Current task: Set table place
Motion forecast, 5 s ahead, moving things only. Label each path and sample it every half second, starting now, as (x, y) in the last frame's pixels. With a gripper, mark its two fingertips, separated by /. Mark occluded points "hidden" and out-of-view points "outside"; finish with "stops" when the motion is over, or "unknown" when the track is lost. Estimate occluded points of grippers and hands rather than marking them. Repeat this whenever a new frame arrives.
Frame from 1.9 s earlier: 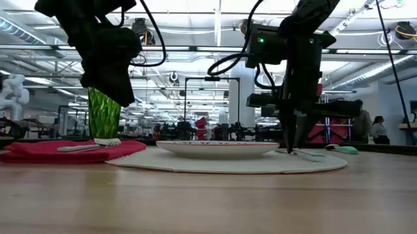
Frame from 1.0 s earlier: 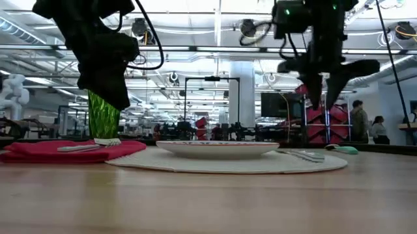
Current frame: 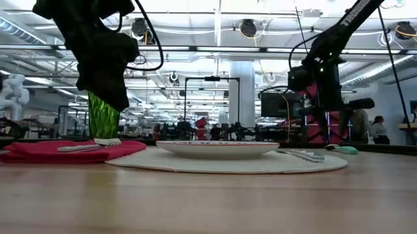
spoon with teal handle: (342, 149) (326, 136) (311, 123) (267, 51) hidden hidden hidden hidden hidden hidden hidden
left gripper: (121, 110)/(128, 106) (122, 109)/(130, 105) (124, 108)/(132, 103) (165, 52)/(170, 42) outside outside outside outside outside outside outside
right gripper: (326, 142)/(341, 139) (312, 132)/(323, 130) (298, 121)/(304, 121) (259, 47)/(265, 48) (232, 0)/(237, 1) (222, 0)/(228, 0) outside outside outside outside outside

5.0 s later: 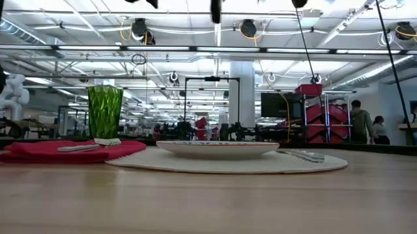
spoon with teal handle: hidden hidden hidden (212, 17) (214, 15) (214, 15) (214, 17) (213, 18) (213, 18) (242, 16) (274, 52)
left gripper: outside outside outside (224, 13)/(218, 7) (229, 10)/(220, 5) (231, 10)/(221, 5) (230, 12)/(221, 7) (231, 15)/(222, 8) (231, 16)/(223, 9) (225, 19)/(236, 14) (213, 24)/(224, 19)
right gripper: outside outside outside (233, 0)/(246, 0) (236, 0)/(250, 0) (229, 0)/(241, 1) (222, 0)/(233, 4) (222, 0)/(231, 3) (225, 0)/(229, 0) (231, 0)/(237, 2) (259, 43)/(265, 43)

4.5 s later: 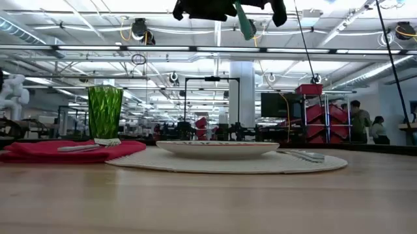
spoon with teal handle: (242, 16) (274, 52) (305, 88) (329, 120) (321, 136) (318, 148) (320, 153) (324, 153) stops
silver table knife: (301, 155) (301, 155) (301, 155) (301, 155) (301, 155) (301, 155) (305, 155) (312, 155) stops
white plate with red rim: (218, 149) (218, 149) (218, 149) (218, 149) (218, 149) (218, 149) (221, 149) (227, 149) stops
round cream placemat: (226, 160) (226, 160) (226, 160) (226, 160) (226, 160) (226, 160) (229, 160) (236, 160) stops
left gripper: (225, 19)/(236, 14) (213, 24)/(224, 19) (201, 28)/(212, 23) (191, 31)/(202, 27) (189, 33)/(200, 29) (188, 33)/(199, 30) (189, 33)/(199, 30) (188, 34)/(199, 30) (190, 33)/(200, 29) (183, 30)/(192, 25) (156, 40)/(165, 35)
right gripper: (231, 0)/(237, 2) (259, 43)/(265, 43) (286, 86)/(293, 85) (308, 124)/(314, 121) (302, 141)/(310, 137) (300, 150)/(307, 146) (303, 150)/(312, 148) (309, 136)/(318, 136) (296, 82)/(300, 86) (268, 20)/(271, 27) (262, 4)/(264, 12)

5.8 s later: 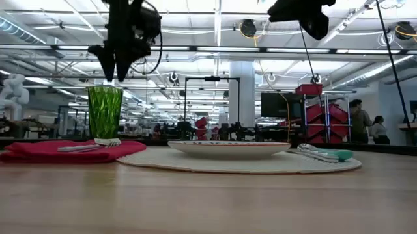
green drinking glass: (105, 115) (105, 115) (102, 99) (152, 74) (176, 68) (199, 62) (216, 58) (205, 61) (180, 101) (186, 110) (184, 117)
left gripper: (109, 81)/(121, 82) (102, 104)/(109, 104) (109, 88)/(113, 86) (158, 60)/(160, 58) (175, 53)/(178, 50) (193, 47)/(196, 42) (206, 42)/(209, 37) (201, 48)/(203, 44) (180, 89)/(182, 87) (185, 100)/(186, 97) (183, 104)/(184, 102)
right gripper: (267, 12)/(269, 20) (266, 10)/(268, 18) (266, 10)/(268, 18) (262, 0)/(263, 3) (265, 0)/(266, 2) (269, 0)/(270, 1) (271, 0)/(273, 2) (269, 1)/(270, 9) (277, 0)/(279, 0) (277, 0)/(279, 0) (274, 0)/(275, 1)

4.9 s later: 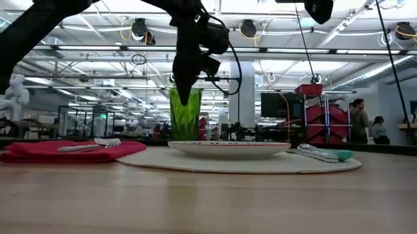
green drinking glass: (185, 117) (181, 119) (181, 119) (181, 119) (181, 119) (182, 118) (193, 109) (215, 88) (255, 97) (275, 113) (274, 115)
left gripper: (184, 106)/(185, 103) (179, 98)/(181, 94) (181, 54)/(183, 50) (143, 33)/(145, 28) (109, 40)/(113, 35) (91, 56)/(97, 53) (100, 57)/(105, 53) (120, 56)/(125, 52) (140, 57)/(144, 54) (147, 58)/(152, 57) (147, 58)/(152, 57)
right gripper: (274, 0)/(275, 1) (273, 0)/(274, 2) (271, 0)/(272, 8) (231, 35)/(234, 43) (200, 63)/(202, 69) (185, 85)/(186, 89) (193, 92)/(194, 96) (216, 75)/(217, 79) (255, 86)/(255, 90) (273, 104)/(274, 108) (272, 108)/(272, 111)

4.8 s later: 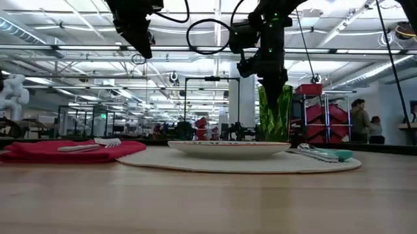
green drinking glass: (274, 116) (274, 114) (268, 114) stops
left gripper: (147, 58)/(152, 57) (147, 58)/(152, 57) (152, 57)/(156, 55) (152, 57)/(156, 55) (152, 57)/(156, 55) (169, 29)/(172, 23) (132, 4)/(138, 3) (134, 29)/(139, 22) (131, 33)/(132, 23) (116, 22)/(114, 12) (112, 33)/(110, 23)
right gripper: (272, 107)/(273, 111) (271, 108)/(272, 112) (266, 106)/(267, 110) (262, 89)/(264, 93) (259, 72)/(261, 75) outside (303, 0)/(306, 0) (308, 22)/(311, 28) (315, 37)/(319, 46) (326, 39)/(332, 46) (347, 28)/(353, 34)

